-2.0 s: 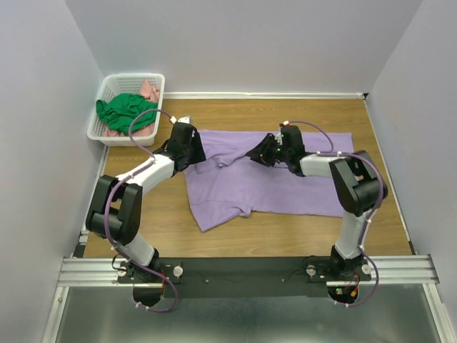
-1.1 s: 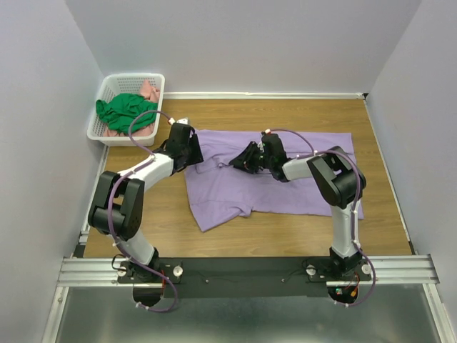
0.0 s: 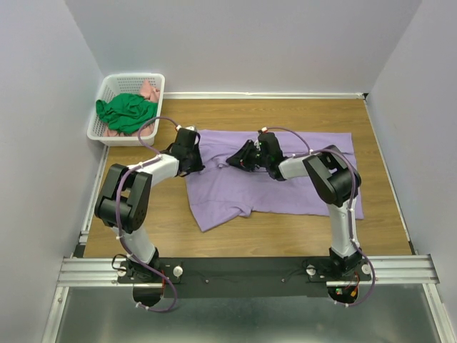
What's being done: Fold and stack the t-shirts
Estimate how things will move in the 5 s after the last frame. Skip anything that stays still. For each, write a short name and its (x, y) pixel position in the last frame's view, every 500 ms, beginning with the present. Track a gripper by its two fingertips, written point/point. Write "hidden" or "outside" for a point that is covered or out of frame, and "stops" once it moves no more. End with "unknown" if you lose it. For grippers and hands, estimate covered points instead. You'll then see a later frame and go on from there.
robot's left gripper: (202, 167)/(202, 167) (202, 163)/(202, 163) (207, 146)/(207, 146) (210, 142)/(210, 142) (210, 132)/(210, 132) (212, 129)/(212, 129) (211, 132)/(211, 132) (211, 132)/(211, 132) (211, 133)/(211, 133) (208, 140)/(208, 140) (204, 165)/(204, 165)
robot's right gripper: (227, 161)/(229, 163) (228, 155)/(228, 155) (228, 151)/(237, 154) (221, 162)/(233, 161) (224, 155)/(234, 153) (225, 155)/(233, 153) (224, 160)/(231, 158) (224, 157)/(229, 156) (229, 156)/(229, 156) (231, 153)/(231, 153) (234, 167)/(234, 167)

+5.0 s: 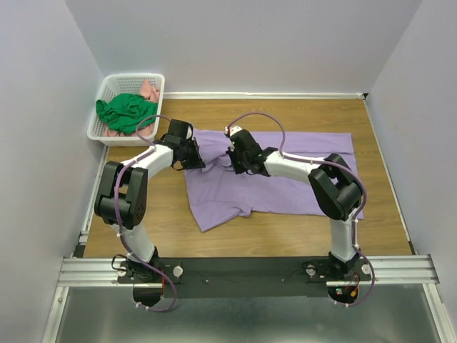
robot's left gripper: (204, 165)/(204, 165) (204, 163)/(204, 163) (201, 169)/(201, 169) (196, 179)/(205, 175) (195, 145)/(198, 144) (202, 136)/(202, 136) (201, 140)/(201, 140) (196, 140)/(196, 140) (194, 124)/(197, 123) (180, 146)/(193, 142) (185, 196)/(194, 194)
robot's right gripper: (234, 167)/(234, 167) (236, 164)/(236, 164) (240, 172)/(240, 172) (237, 176)/(245, 172) (296, 143)/(306, 145) (330, 145)/(336, 149) (336, 137)/(341, 141) (343, 137)/(347, 142) (345, 130)/(350, 136) (346, 121)/(363, 132) (342, 159)/(361, 171)

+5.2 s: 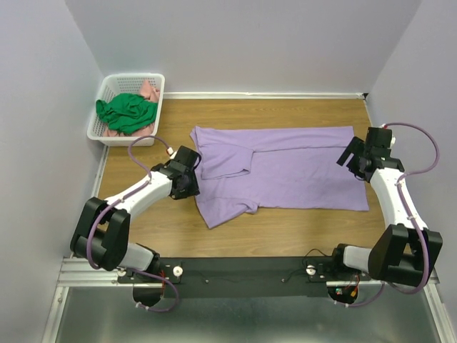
robot's left gripper: (187, 196)/(196, 193) (191, 201)/(199, 199) (194, 200)/(200, 199) (199, 198)/(199, 198) (200, 198)/(200, 198) (200, 197)/(200, 197) (199, 198)/(199, 198) (198, 199)/(198, 199) (198, 200)/(198, 200) (195, 199)/(195, 199) (187, 173)/(187, 173)
robot's right gripper: (342, 163)/(362, 175) (344, 166)/(364, 177) (343, 169)/(363, 181) (353, 187)/(370, 203) (360, 198)/(368, 207) (363, 201)/(372, 212) (361, 209)/(369, 219) (364, 204)/(371, 214) (367, 204)/(369, 208) (367, 207)/(367, 207) (375, 184)/(375, 184)

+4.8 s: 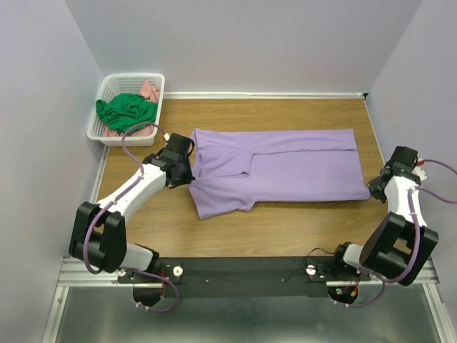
purple t-shirt: (273, 169) (272, 161) stops
robot's left gripper: (189, 181)/(189, 181) (189, 173)/(189, 173) (191, 166)/(191, 166) (192, 164)/(192, 164) (192, 162)/(192, 162) (192, 163)/(192, 163) (183, 158)/(196, 154) (195, 200)/(208, 199) (203, 201)/(214, 201) (209, 200)/(211, 200) (215, 188)/(215, 188)
robot's right gripper: (374, 194)/(374, 194) (371, 176)/(371, 176) (365, 169)/(365, 169) (362, 171)/(362, 171) (362, 168)/(362, 168) (360, 165)/(360, 165) (344, 144)/(360, 155) (276, 173)/(287, 178) (254, 184)/(260, 186) (248, 185)/(254, 187) (251, 186)/(251, 186)

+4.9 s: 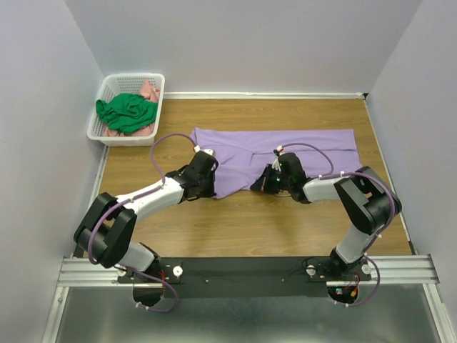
robot's left gripper: (213, 192)/(213, 192) (210, 157)/(210, 157) (215, 139)/(215, 139) (213, 144)/(216, 144) (187, 160)/(202, 155) (189, 172)/(201, 164) (194, 175)/(204, 166) (199, 171)/(201, 170) (197, 173)/(197, 173) (188, 181)/(188, 181) (180, 189)/(185, 183)
robot's right gripper: (251, 187)/(251, 187) (250, 160)/(250, 160) (256, 145)/(256, 145) (254, 147)/(263, 150) (291, 152)/(305, 157) (330, 167)/(343, 181) (351, 174)/(357, 191) (351, 176)/(357, 192) (355, 177)/(357, 186) (358, 184)/(358, 184) (357, 183)/(360, 193)

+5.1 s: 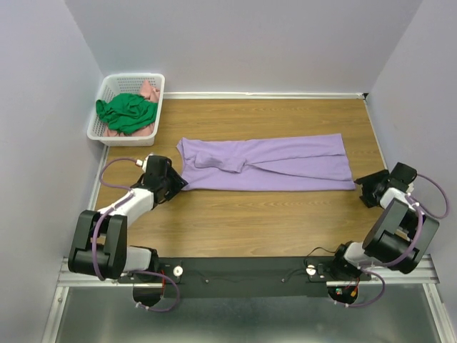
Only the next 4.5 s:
robot's left gripper: (178, 190)/(186, 182) (164, 173)/(175, 165) (158, 173)/(171, 167) (158, 172)/(171, 166) (158, 172)/(171, 166) (161, 171)/(173, 165) (184, 173)/(196, 169) stops
robot's right gripper: (357, 182)/(361, 196) (346, 166)/(354, 183) (341, 167)/(347, 183) (341, 163)/(347, 179) (341, 143)/(345, 158) (337, 135)/(344, 147) (313, 154)/(317, 160) (284, 166)/(286, 168) (288, 165)/(289, 166) (296, 152)/(301, 157)

